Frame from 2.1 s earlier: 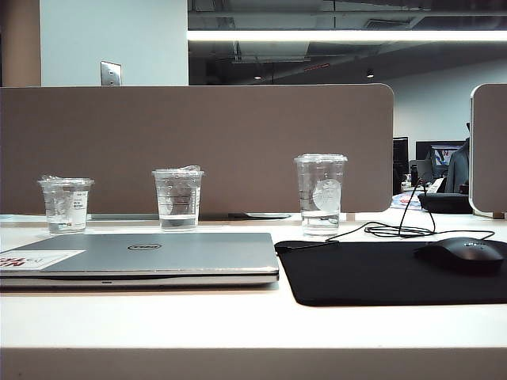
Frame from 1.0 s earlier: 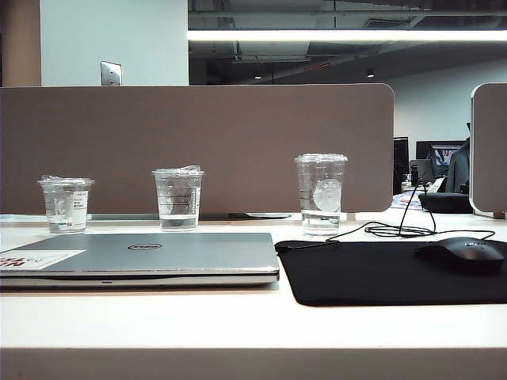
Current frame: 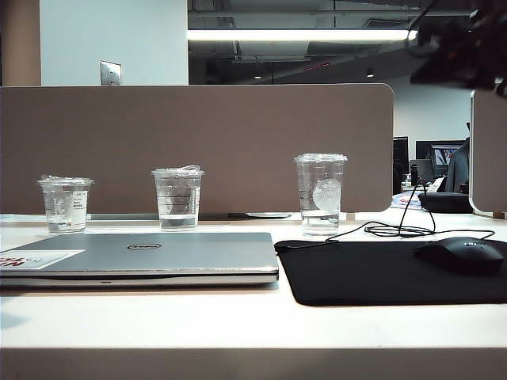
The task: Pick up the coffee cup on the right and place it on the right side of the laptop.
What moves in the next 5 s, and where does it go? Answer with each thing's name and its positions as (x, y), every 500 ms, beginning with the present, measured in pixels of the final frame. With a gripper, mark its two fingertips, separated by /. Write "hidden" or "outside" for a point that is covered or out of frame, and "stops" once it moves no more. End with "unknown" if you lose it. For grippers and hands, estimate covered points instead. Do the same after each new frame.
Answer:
large clear plastic cup: (321, 193) (321, 193) (321, 193) (321, 193) (320, 193) (319, 193) (315, 194) (312, 194) (311, 191) (310, 160) (318, 117)
robot's right gripper: (416, 80)/(417, 80) (360, 118)/(396, 125) (332, 164)/(371, 169) (314, 183)/(351, 186) (309, 189)/(346, 192) (303, 196)/(338, 198) (298, 196)/(332, 198) (299, 195)/(327, 197) (304, 196)/(322, 197) (302, 159)/(320, 161) (306, 113)/(325, 116)

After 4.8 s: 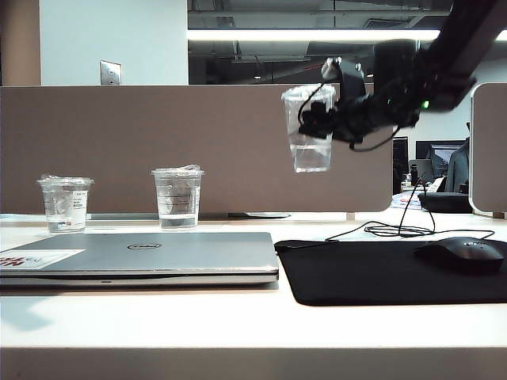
large clear plastic cup: (309, 127) (330, 103) (344, 126) (345, 168) (345, 188) (346, 197) stops
robot's right gripper: (302, 129)/(320, 131) (320, 101)/(340, 105) (338, 132)/(360, 137) (332, 173)/(355, 178) (335, 199)/(357, 202) (325, 205)/(365, 212) (339, 199)/(382, 207) (385, 162)/(397, 165) (429, 126)/(430, 127) (493, 102)/(494, 102) outside

